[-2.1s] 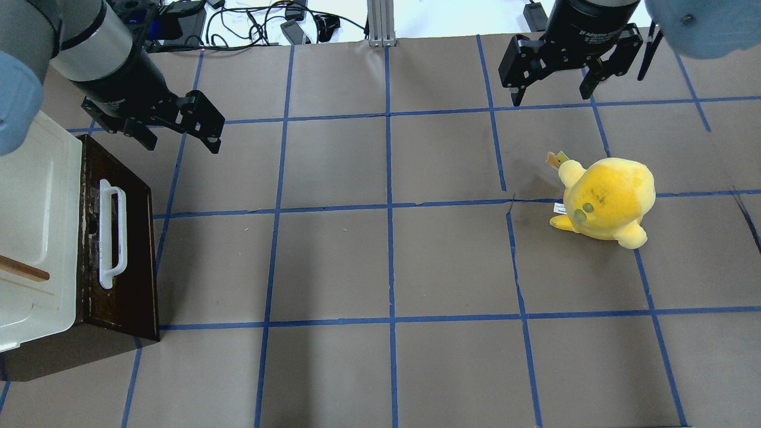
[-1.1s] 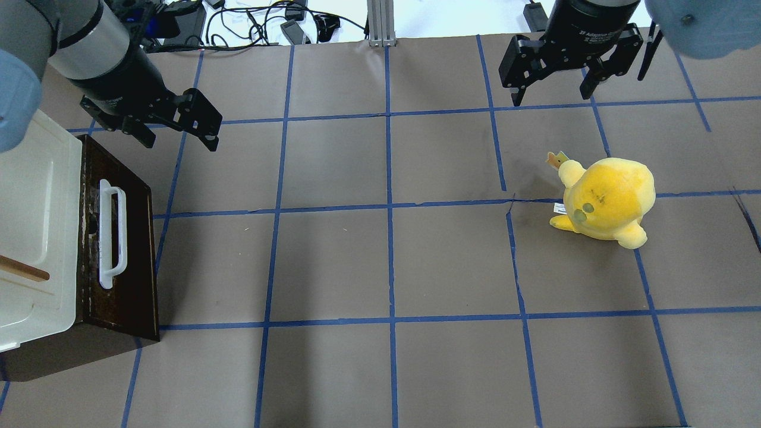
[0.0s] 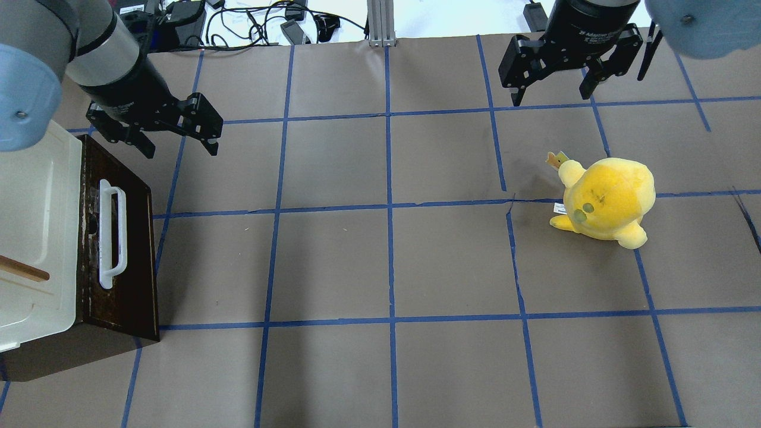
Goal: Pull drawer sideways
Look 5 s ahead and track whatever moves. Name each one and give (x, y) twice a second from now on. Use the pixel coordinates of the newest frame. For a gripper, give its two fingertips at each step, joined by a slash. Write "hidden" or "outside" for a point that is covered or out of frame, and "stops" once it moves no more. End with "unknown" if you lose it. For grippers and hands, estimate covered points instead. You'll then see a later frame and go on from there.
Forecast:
robot's left gripper: (150, 157)/(208, 153) (128, 171)/(187, 170) (112, 183)/(172, 183) (127, 199)/(182, 192) (136, 206)/(189, 199) (131, 205)/(183, 207) (132, 200)/(185, 207) (123, 200)/(176, 207) (121, 209)/(172, 213) (123, 217)/(170, 220) (117, 215)/(164, 219)

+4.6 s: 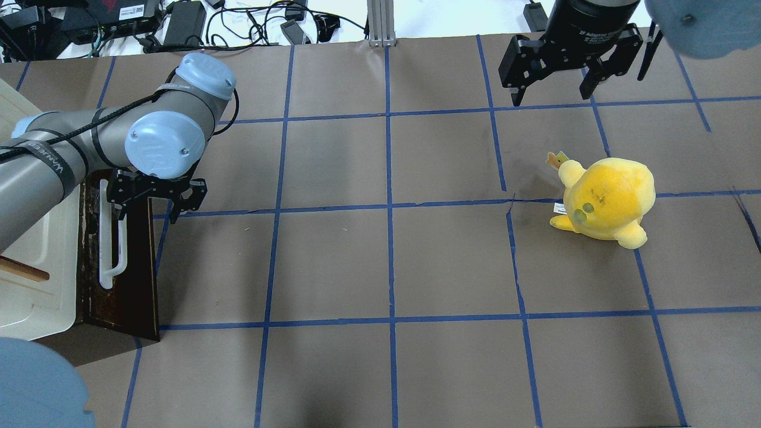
robot's left gripper: (123, 217)/(170, 220) (114, 215)/(162, 219) (106, 220)/(152, 222) (111, 221)/(152, 222) (115, 226)/(147, 226) (115, 227)/(143, 227) (117, 228)/(138, 228) (119, 229)/(129, 229) (120, 227)/(129, 227) (124, 227)/(133, 227) (131, 225)/(140, 226)

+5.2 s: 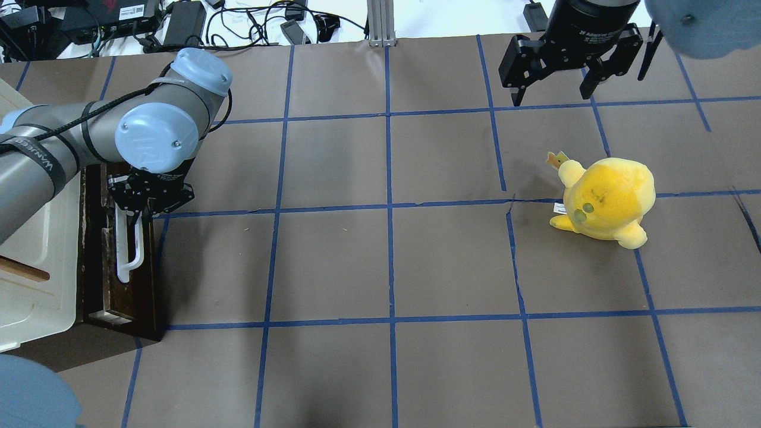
wooden drawer with white handle: (80, 240) (90, 237) (100, 235) (109, 232) (117, 230) (125, 228) (132, 226) stops
robot's left gripper: (134, 224)/(143, 224) (144, 219)/(153, 220) (153, 218)/(162, 218) (166, 212)/(175, 212) (173, 211)/(181, 212) (180, 210)/(189, 211) (190, 206)/(198, 206) (183, 203)/(208, 205) (180, 187)/(233, 187) (208, 151)/(266, 148) (206, 123)/(266, 120)

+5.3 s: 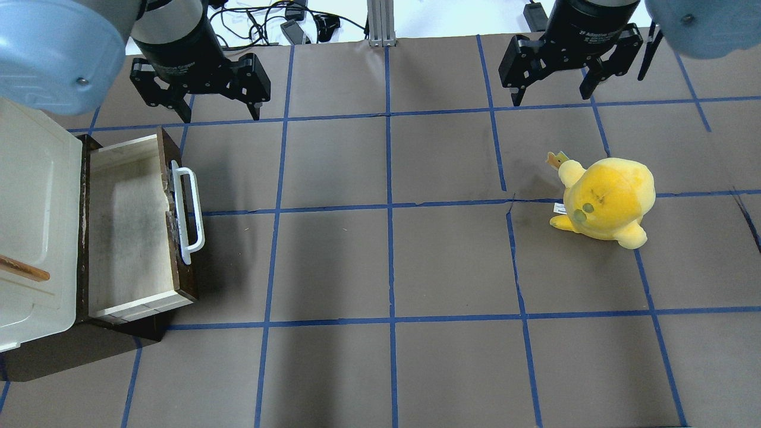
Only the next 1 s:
robot's left gripper: (192, 118)/(254, 115) (170, 123)/(231, 122) (164, 132)/(225, 132)

